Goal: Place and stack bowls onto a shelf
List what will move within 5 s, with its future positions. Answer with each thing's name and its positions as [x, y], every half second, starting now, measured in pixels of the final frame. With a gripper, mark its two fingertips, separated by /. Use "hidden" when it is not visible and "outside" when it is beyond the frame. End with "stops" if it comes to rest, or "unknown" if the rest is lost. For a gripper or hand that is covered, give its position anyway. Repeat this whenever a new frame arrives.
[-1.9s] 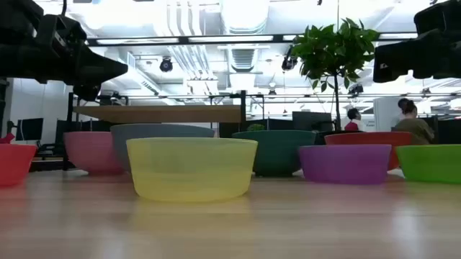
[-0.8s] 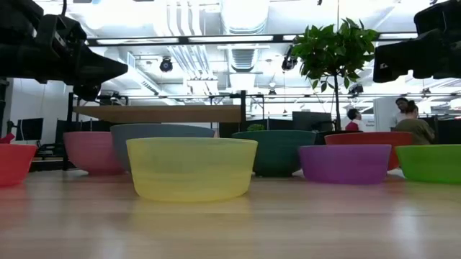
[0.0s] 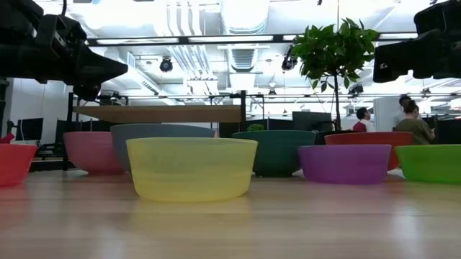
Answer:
robot's left gripper: [127, 69]/[127, 69] [127, 68]/[127, 68] [120, 22]/[120, 22] [122, 23]/[122, 23] [121, 20]/[121, 20] [123, 18]/[123, 18] [123, 22]/[123, 22] [117, 18]/[117, 18] [119, 21]/[119, 21] stops
robot's right gripper: [374, 65]/[374, 65] [374, 64]/[374, 64] [365, 29]/[365, 29] [325, 46]/[325, 46] [296, 58]/[296, 58] [299, 55]/[299, 55] [338, 88]/[338, 88] [359, 104]/[359, 104] [373, 100]/[373, 100] [353, 97]/[353, 97] [362, 115]/[356, 118]

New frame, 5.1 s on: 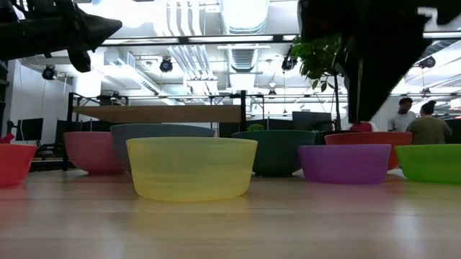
purple translucent bowl: [344, 164] [344, 164] [340, 142] [276, 70] [227, 45] [215, 75] [205, 99] stops
robot's left gripper: [120, 23]/[120, 23] [121, 24]/[121, 24] [119, 21]/[119, 21] [120, 23]/[120, 23] [117, 17]/[117, 17] [117, 17]/[117, 17] [118, 18]/[118, 18] [116, 7]/[116, 7] outside [172, 13]/[172, 13] [129, 93]/[129, 92]
robot's right gripper: [362, 129]/[354, 129] [336, 160]/[331, 156] [347, 161]/[347, 161] [277, 43]/[277, 43] [206, 41]/[206, 41] [204, 88]/[204, 88] [203, 86]/[204, 84] [220, 8]/[219, 11] outside outside outside

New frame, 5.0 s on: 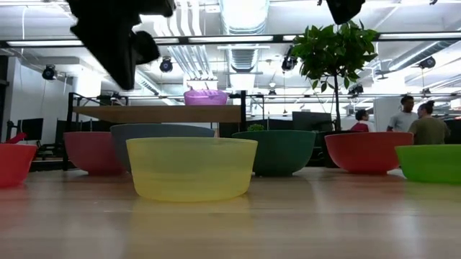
gray bowl: [163, 152] [163, 152] [163, 152] [162, 141] [158, 87] [156, 44] [133, 84] [135, 90] stops
robot's left gripper: [129, 93]/[129, 92] [150, 108]/[138, 107] [154, 131]/[142, 133] [139, 143]/[137, 144] [140, 50]/[140, 50] [151, 30]/[151, 30] [140, 77]/[140, 77] [139, 84]/[139, 84] [142, 78]/[143, 78] [155, 44]/[158, 41] [176, 4]/outside
robot's right gripper: outside outside outside outside outside outside outside outside outside [314, 15]/[311, 21] [280, 22]/[278, 27]

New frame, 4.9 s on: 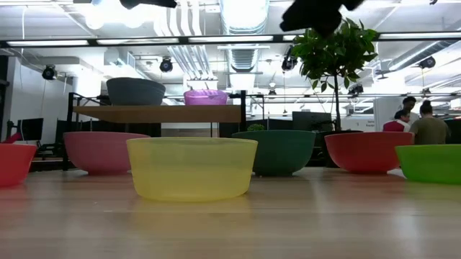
yellow translucent bowl: [192, 169] [192, 169] [192, 169] [192, 169] [192, 169] [192, 169] [192, 169] [192, 169] [177, 169] [166, 112] [188, 41]
robot's left gripper: [175, 4]/outside [163, 24]/[165, 19] [148, 33]/[149, 29] [145, 37]/[146, 34] [146, 38]/[146, 34] [146, 38]/[146, 34] [146, 38]/[146, 34] [146, 38]/[147, 34] [146, 39]/[147, 35] [145, 37]/[146, 34] [141, 29]/[142, 24]
robot's right gripper: [287, 23]/[285, 29] [243, 30]/[243, 34] [202, 62]/[205, 65] [176, 87]/[184, 89] [189, 110]/[197, 110] [192, 138]/[199, 136] [193, 150]/[199, 148] [188, 170]/[195, 168] [188, 167]/[189, 167] [185, 117]/[185, 117] [204, 48]/[204, 48]

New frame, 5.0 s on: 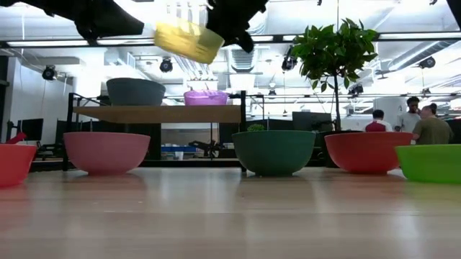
yellow translucent bowl: [188, 41] [199, 57] [205, 73] [205, 90] [205, 93] stops
robot's left gripper: [141, 29]/[142, 24] [140, 30]/[141, 25] [140, 31]/[141, 26] [140, 31]/[141, 26] [140, 31]/[141, 27] [140, 35]/[141, 30] [149, 20]/[149, 12] [146, 74]/[148, 69] [117, 114]/[120, 115] [112, 123]/[119, 126] [122, 145]/[126, 150]
robot's right gripper: [204, 48]/[204, 48] [218, 53]/[218, 53] [219, 68]/[219, 68] [219, 71]/[223, 73] [211, 66]/[215, 68] [225, 50]/[225, 50] [265, 40]/[265, 40] [302, 38]/[302, 38] [310, 41]/[310, 41] stops

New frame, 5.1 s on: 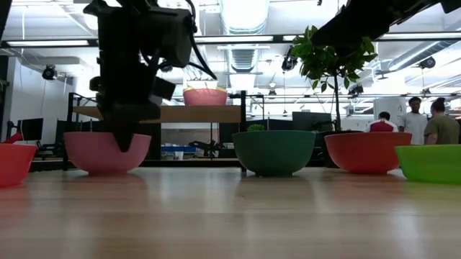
pink bowl: [107, 153] [120, 127] [128, 100] [135, 73] [140, 60] [140, 67] [142, 68] [143, 70] [143, 70] [143, 70] [139, 77]
robot's left gripper: [122, 148]/[125, 151] [127, 122]/[127, 122] [136, 50]/[136, 50] [142, 45]/[142, 45] [141, 60]/[141, 60] [144, 62]/[144, 61] [146, 61]/[146, 60] [144, 58]/[145, 57] [150, 45]/[153, 44] [162, 40]/[162, 40] [156, 66]/[156, 66]
robot's right gripper: [314, 40]/[314, 40] [331, 28]/[331, 28] [334, 28]/[334, 28] [333, 23]/[333, 23] stops

